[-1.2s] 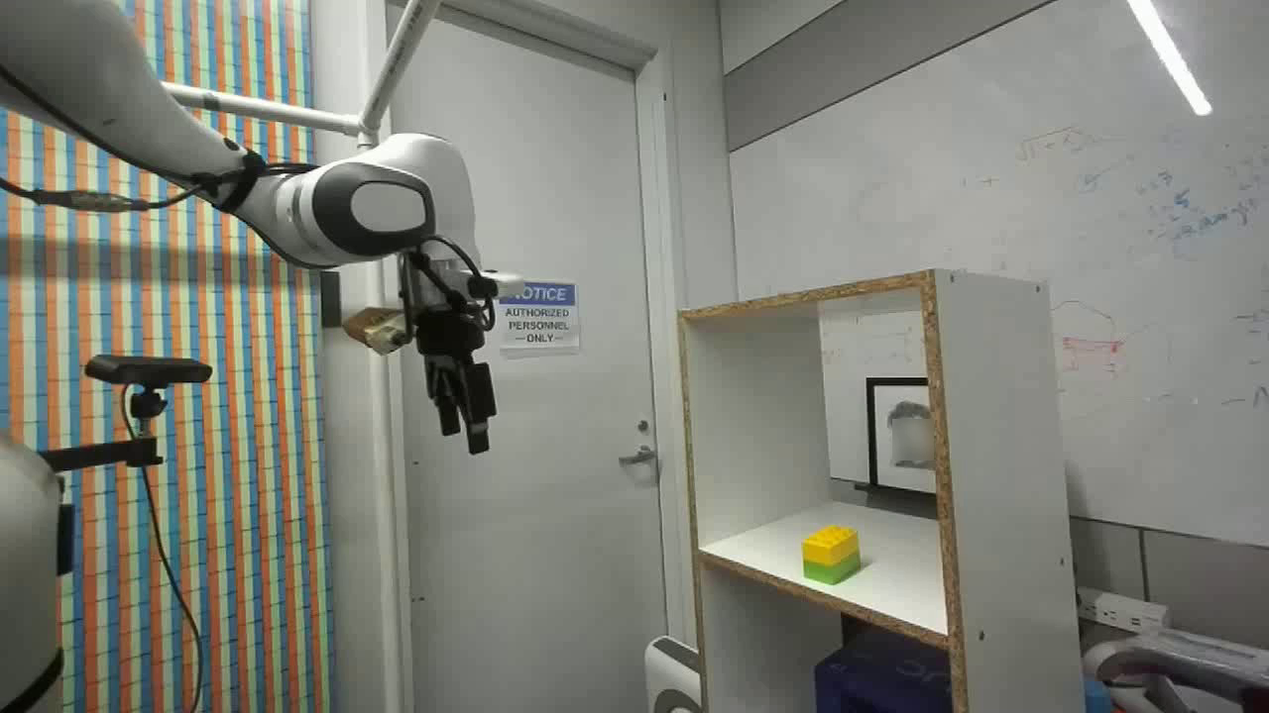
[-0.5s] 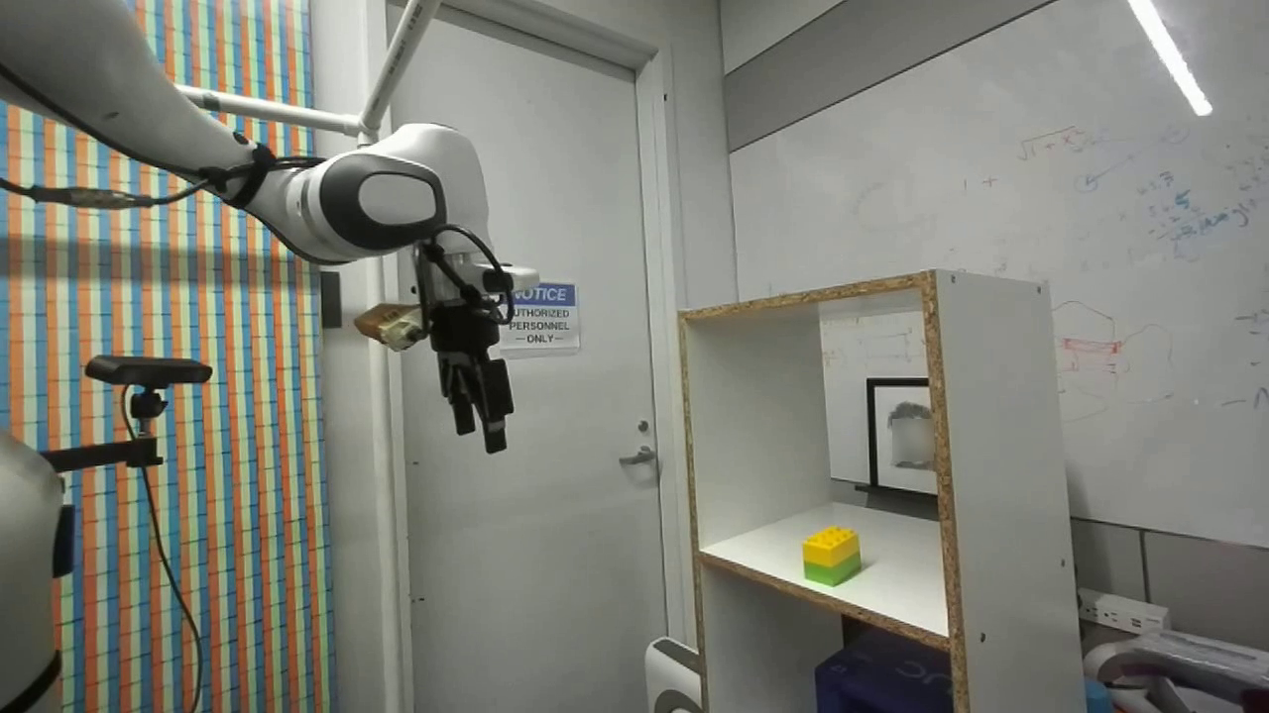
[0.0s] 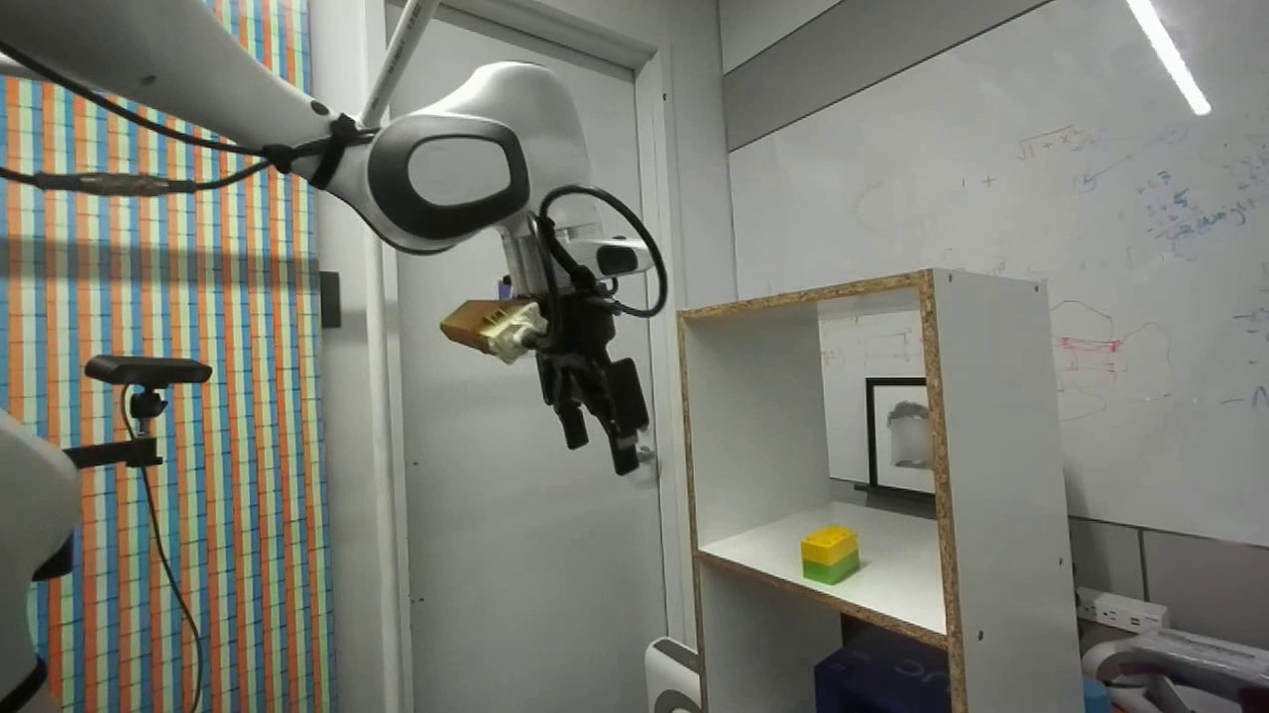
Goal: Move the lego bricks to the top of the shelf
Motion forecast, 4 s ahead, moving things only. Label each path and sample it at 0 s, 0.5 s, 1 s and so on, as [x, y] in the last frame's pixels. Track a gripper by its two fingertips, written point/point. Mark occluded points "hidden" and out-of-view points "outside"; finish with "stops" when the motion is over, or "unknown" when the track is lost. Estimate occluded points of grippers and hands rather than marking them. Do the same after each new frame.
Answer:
yellow and green lego bricks: [831, 555] [831, 555] [831, 555] [803, 548] [739, 526] [691, 383] [727, 268] [769, 248] [799, 269]
gripper: [628, 469]/[581, 448] [764, 529]/[703, 505] [832, 550]/[767, 530] [845, 564]/[801, 550] [741, 548]/[720, 536] [688, 415]/[670, 408] [718, 235]/[703, 234] [811, 288]/[794, 284] [761, 241]/[737, 243]

